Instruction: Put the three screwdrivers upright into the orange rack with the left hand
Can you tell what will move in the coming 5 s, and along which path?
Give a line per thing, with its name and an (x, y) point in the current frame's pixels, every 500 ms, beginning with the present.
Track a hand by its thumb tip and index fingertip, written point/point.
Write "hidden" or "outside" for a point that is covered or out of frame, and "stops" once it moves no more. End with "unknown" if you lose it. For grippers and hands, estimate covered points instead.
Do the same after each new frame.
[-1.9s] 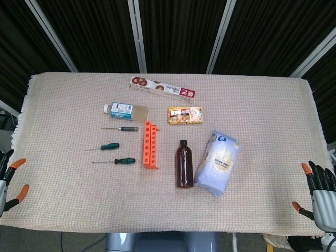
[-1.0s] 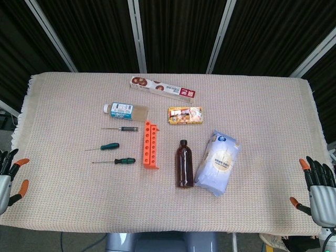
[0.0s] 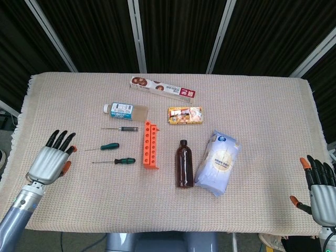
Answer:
green and black handled screwdriver: (117, 161) (117, 161) (117, 161) (117, 161) (117, 161) (117, 161) (117, 160) (121, 153) (129, 149) (136, 148) (141, 148)
left hand: (70, 162)/(76, 150) (102, 160)/(107, 149) (121, 160)/(126, 150) (126, 162)/(131, 152) (131, 163)/(135, 152) (131, 163)/(135, 155) (130, 163)/(134, 156) (128, 157)/(131, 148) (130, 153)/(132, 142) (136, 150)/(138, 140) (140, 150)/(142, 140)
right hand: (291, 196)/(301, 158) (292, 196)/(303, 158) (294, 196)/(306, 158) (296, 196)/(308, 159) (297, 197)/(309, 159) stops

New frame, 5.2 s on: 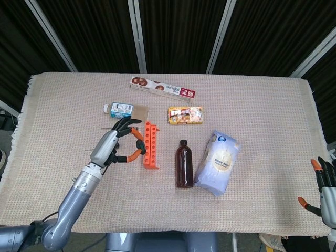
green and black handled screwdriver: (141, 148) (141, 150) (142, 154) (142, 157) (144, 159) stops
left hand: (140, 150)/(143, 140) (141, 152)/(142, 142) (141, 157)/(143, 147) (141, 161)/(143, 151) (140, 161)/(142, 144) (129, 156)/(131, 132) (105, 145)/(107, 134) (104, 143)/(108, 133) (110, 146)/(114, 135) (114, 148)/(119, 138) (116, 151)/(120, 143)

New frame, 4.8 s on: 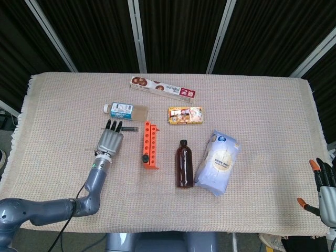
short green handled screwdriver: (105, 148) (107, 150) (113, 145) (122, 131) (140, 131) (143, 134) (142, 136) (143, 140) (145, 144) (145, 145) (146, 142)
left hand: (116, 149)/(120, 141) (116, 153)/(120, 145) (119, 147)/(120, 139) (123, 132)/(122, 123) (139, 133)/(140, 123) (143, 135)/(143, 126) (142, 138)/(142, 128) (143, 141)/(142, 132) (145, 146)/(145, 137) (145, 146)/(145, 138) (143, 145)/(145, 122)

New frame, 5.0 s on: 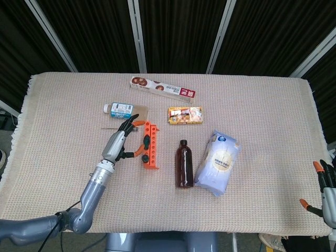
left hand: (143, 145)/(145, 122) (122, 134)/(126, 123) (113, 132)/(117, 122) (124, 133)/(129, 123) (129, 135)/(134, 122) (128, 136)/(132, 124) (124, 138)/(128, 127) (131, 140)/(135, 127) (131, 139)/(136, 128) (130, 140)/(134, 132) (130, 144)/(134, 132)
right hand: (300, 200)/(314, 162) (299, 199)/(313, 161) (300, 199)/(313, 161) (302, 200)/(317, 163) (305, 201)/(321, 163) (305, 201)/(321, 163) (305, 201)/(320, 164) (307, 202)/(323, 165) stops

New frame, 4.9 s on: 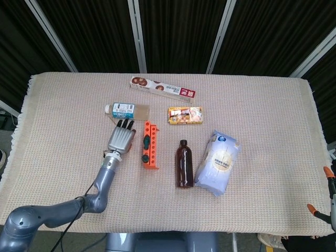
black and silver screwdriver: (120, 131) (121, 131) (120, 133) (118, 139) (118, 139) (117, 140) (116, 140) (116, 141) (118, 139) (119, 125) (133, 118)
left hand: (131, 144)/(134, 132) (129, 143)/(133, 133) (128, 143)/(132, 134) (129, 147)/(132, 138) (130, 147)/(134, 135) (130, 147)/(135, 136) (130, 147)/(134, 138) (130, 147)/(133, 140) (129, 144)/(131, 138) (125, 127)/(125, 121) (131, 116)/(131, 109)

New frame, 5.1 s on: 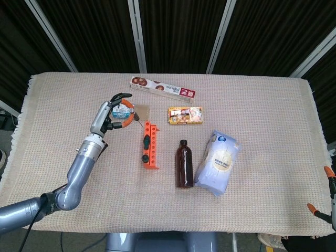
black and silver screwdriver: (136, 117) (140, 115) (141, 118) (142, 121) (144, 124) (145, 125) stops
left hand: (132, 114)/(132, 107) (137, 113)/(137, 107) (138, 115)/(139, 109) (140, 119)/(140, 113) (143, 122)/(143, 115) (144, 123)/(144, 118) stops

